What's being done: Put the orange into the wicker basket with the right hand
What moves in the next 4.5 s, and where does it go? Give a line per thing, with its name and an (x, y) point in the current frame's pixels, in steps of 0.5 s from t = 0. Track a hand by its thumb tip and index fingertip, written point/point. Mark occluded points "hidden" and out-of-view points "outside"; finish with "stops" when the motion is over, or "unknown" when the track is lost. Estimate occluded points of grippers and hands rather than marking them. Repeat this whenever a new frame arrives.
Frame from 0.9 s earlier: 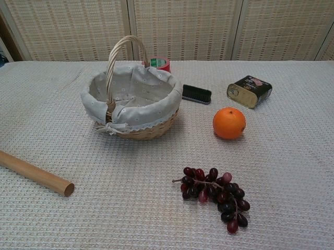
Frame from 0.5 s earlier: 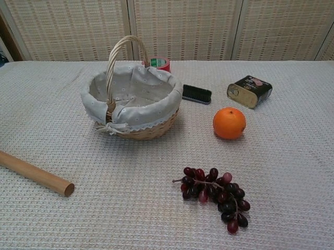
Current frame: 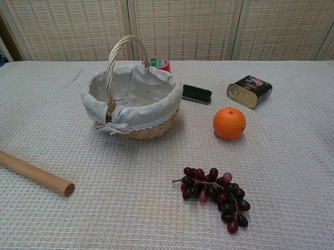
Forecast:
orange: (229, 123) (229, 123) (229, 123) (228, 118) (214, 88) (179, 61) (157, 74) (154, 80) (150, 95) (147, 103)
right robot hand: outside outside (225, 140)/(219, 94) (212, 135)/(210, 93) (195, 101)/(195, 64) (158, 73)/(162, 42) (137, 87)/(140, 57) (143, 90)/(144, 50) (173, 82)/(172, 30) (192, 78)/(188, 18)

